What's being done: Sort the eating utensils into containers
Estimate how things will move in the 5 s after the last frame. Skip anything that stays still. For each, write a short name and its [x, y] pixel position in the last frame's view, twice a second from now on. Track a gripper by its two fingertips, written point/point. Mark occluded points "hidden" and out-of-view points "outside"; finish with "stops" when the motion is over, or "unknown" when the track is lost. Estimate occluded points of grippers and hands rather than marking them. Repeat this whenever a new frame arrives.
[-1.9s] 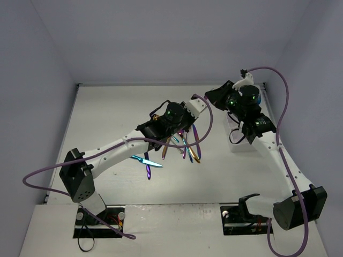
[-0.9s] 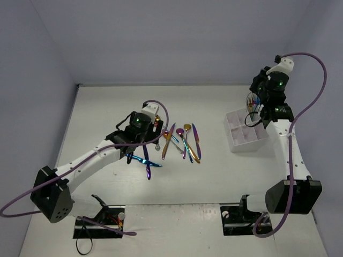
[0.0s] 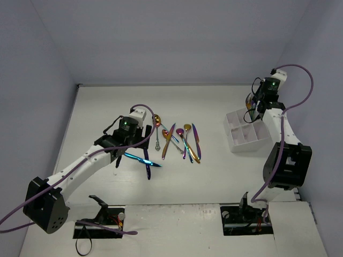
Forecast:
magenta spoon with blue handle: [185, 145] [185, 145] [185, 145] [185, 145] [185, 145] [185, 145] [186, 140] [221, 103] [230, 99] [229, 106] [227, 111]
robot's left gripper: [131, 136]/[147, 140] [132, 139]/[148, 142] [130, 144]/[147, 147] [121, 139]/[138, 143] stops
robot's right gripper: [258, 95]/[261, 96] [252, 90]/[266, 95] [209, 111]/[224, 111] [189, 140]/[201, 138] [179, 138]/[186, 136] [181, 137]/[183, 137] [183, 131]/[184, 131] [219, 91]/[221, 91] [231, 91]/[233, 91] [229, 101]/[231, 101] [229, 105]/[232, 105]

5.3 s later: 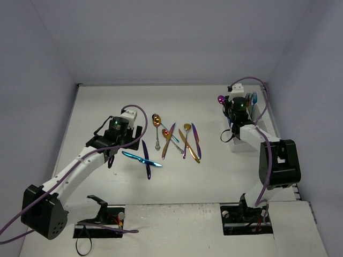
gold spoon with purple handle: [186, 140] [186, 140] [186, 140] [186, 140] [186, 140] [193, 120] [223, 99] [228, 105] [227, 108] stops
robot's right gripper: [229, 106]/[234, 105] [214, 106]/[222, 106] [187, 131]/[193, 131] [184, 131]/[189, 132] [186, 132]/[187, 132] [192, 108]/[194, 108] [225, 88]/[227, 88] [232, 91]/[234, 91] [230, 101]/[231, 101] [228, 106]/[231, 105] [225, 105]/[233, 104]

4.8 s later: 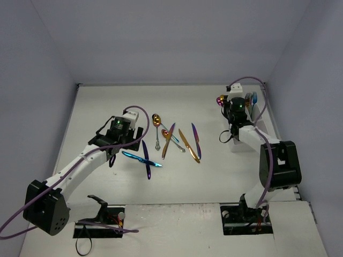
large gold spoon with ornate silver handle: [157, 132] [157, 132] [157, 132] [157, 132] [157, 132] [157, 132] [163, 125] [175, 121] [183, 124] [186, 124] [215, 109]
robot's left gripper: [120, 139]/[136, 143] [124, 143]/[141, 147] [139, 132]/[155, 131] [149, 131]/[161, 131] [154, 131]/[160, 131] [158, 132]/[159, 131] [155, 128]/[156, 128] [177, 119]/[179, 120] [185, 124]/[187, 125] [180, 123]/[186, 126] [134, 131]/[152, 134]
robot's right gripper: [227, 105]/[232, 104] [216, 108]/[228, 107] [214, 118]/[232, 121] [217, 123]/[235, 127] [217, 127]/[236, 130] [215, 128]/[234, 131] [207, 122]/[225, 122] [190, 114]/[203, 111] [184, 116]/[193, 113] [191, 112]/[193, 112] [230, 91]/[232, 91]

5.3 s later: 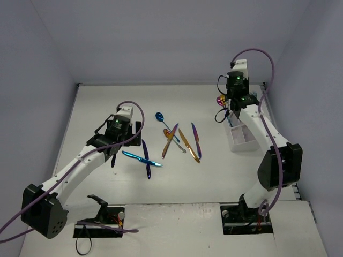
large gold spoon with ornate silver handle: [234, 100] [232, 106] hidden [229, 111] [229, 111] [229, 111] [229, 111] [229, 111] hidden hidden [229, 111]
blue spoon: [168, 127] [168, 127] [168, 127] [168, 127] [168, 127] [168, 127] [169, 128] [163, 122] [158, 112] [168, 115] [180, 124]
robot's left gripper: [120, 137]/[139, 138] [120, 138]/[138, 139] [124, 140]/[142, 141] [136, 137]/[153, 137] [150, 119]/[162, 119] [156, 118]/[163, 120] [161, 118]/[162, 119] [155, 112]/[156, 113] [143, 92]/[145, 93] [165, 92]/[166, 93] [172, 104]/[174, 105]
robot's right gripper: [243, 90]/[245, 90] [239, 100]/[241, 100] [213, 105]/[225, 101] [192, 120]/[205, 116] [194, 127]/[208, 123] [193, 131]/[207, 127] [193, 132]/[207, 128] [194, 132]/[208, 127] [190, 127]/[204, 122] [173, 121]/[186, 112] [171, 118]/[177, 115]

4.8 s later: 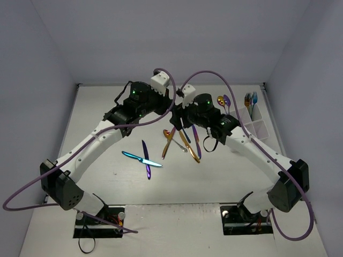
blue spoon: [180, 123] [181, 127] [200, 117] [228, 101] [229, 106] [229, 110] stops
robot's left gripper: [171, 102]/[172, 102] [172, 104]/[173, 105] [147, 107]/[164, 113] [116, 134]/[134, 137] [113, 135]/[132, 138] [114, 135]/[132, 137] [115, 135]/[133, 138] [129, 137]/[146, 138] [154, 132]/[165, 134] [158, 132]/[166, 134] [166, 133]/[168, 133]
robot's right gripper: [170, 120]/[180, 114] [173, 117]/[175, 116] [198, 109]/[199, 109] [227, 90]/[229, 90] [227, 99]/[229, 98] [228, 106]/[230, 106] [228, 108]/[234, 108] [233, 101]/[245, 102] [228, 115]/[241, 116] [223, 121]/[237, 121] [222, 123]/[235, 123]

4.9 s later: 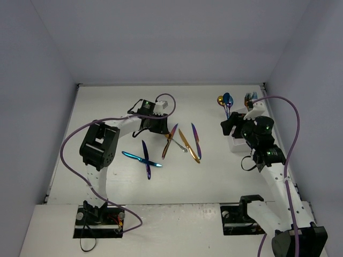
small copper spoon with ornate silver handle: [175, 141] [169, 135] [156, 120] [144, 106] [166, 118] [172, 125] [173, 126] [184, 118] hidden hidden hidden
iridescent gold and purple knife: [169, 141] [167, 141] [162, 141] [156, 141] stops
robot's left gripper: [164, 133]/[169, 134] [164, 132]/[165, 132] [144, 111]/[146, 112] [135, 98]/[137, 98] [158, 106]/[159, 107] [163, 113]/[165, 114] [164, 113]/[165, 114] [148, 113]/[162, 116] [116, 137]/[132, 139] [114, 137]/[131, 139] [117, 138]/[133, 140]
robot's right gripper: [222, 123]/[235, 123] [221, 124]/[235, 124] [221, 125]/[235, 125] [212, 128]/[226, 125] [185, 124]/[198, 115] [169, 129]/[177, 120] [169, 126]/[171, 124] [174, 121]/[175, 119] [220, 101]/[222, 101] [231, 103]/[233, 103] [231, 110]/[234, 110]

